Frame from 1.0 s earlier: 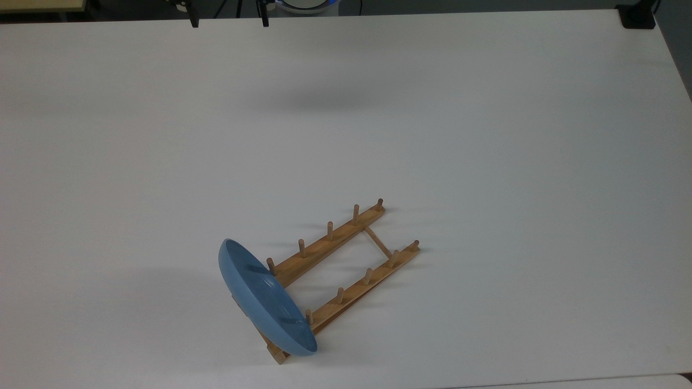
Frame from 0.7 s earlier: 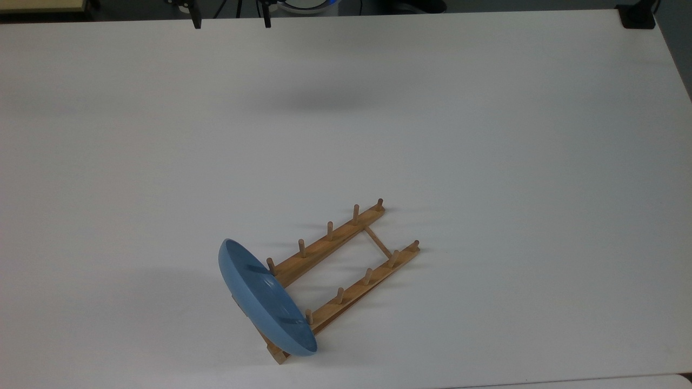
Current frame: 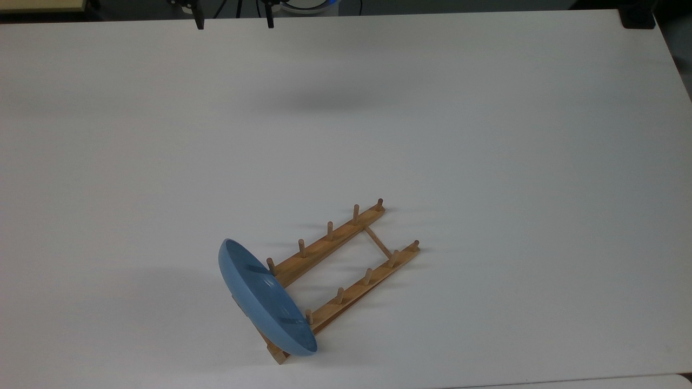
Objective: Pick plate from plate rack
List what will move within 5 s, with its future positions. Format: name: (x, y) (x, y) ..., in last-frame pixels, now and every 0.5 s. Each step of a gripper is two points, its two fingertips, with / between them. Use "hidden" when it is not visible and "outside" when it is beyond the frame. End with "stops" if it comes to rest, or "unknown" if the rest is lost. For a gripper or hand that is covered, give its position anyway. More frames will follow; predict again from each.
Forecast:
blue plate: (267, 298) (267, 298) (267, 298) (267, 298) (267, 298) (267, 298) (267, 298) (267, 298) (263, 301) (248, 310) (232, 294)
wooden plate rack: (324, 279) (324, 279) (324, 279) (324, 279) (324, 279) (324, 279) (324, 279) (324, 279) (325, 282) (329, 295) (330, 299)
gripper: (205, 26)/(268, 25) (205, 28)/(269, 23) (185, 52)/(252, 41) (164, 119)/(237, 125) (189, 201)/(252, 215) (190, 219)/(246, 240) (189, 230)/(239, 252) (191, 247)/(235, 268) (199, 261)/(221, 271) (201, 259)/(205, 261) (185, 235)/(190, 237)

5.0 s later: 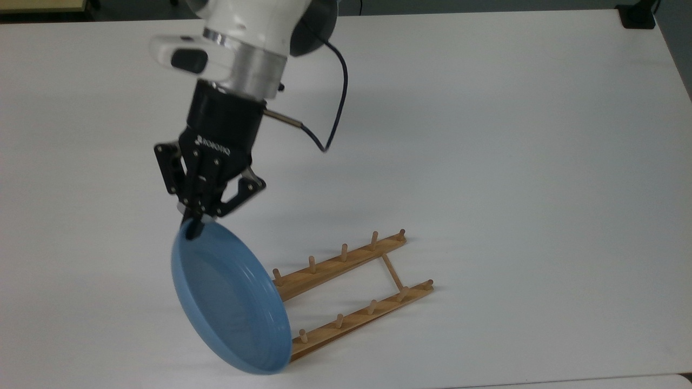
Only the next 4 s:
blue plate: (231, 296) (260, 212) (287, 81) (293, 90) (292, 116) (283, 123) stops
gripper: (185, 236)/(190, 238) (217, 166)/(221, 168) (231, 66)/(236, 65) (242, 89)/(246, 88) (246, 116)/(249, 115) (230, 126)/(245, 122) (196, 115)/(244, 115) (211, 13)/(265, 27) (248, 1)/(308, 10)

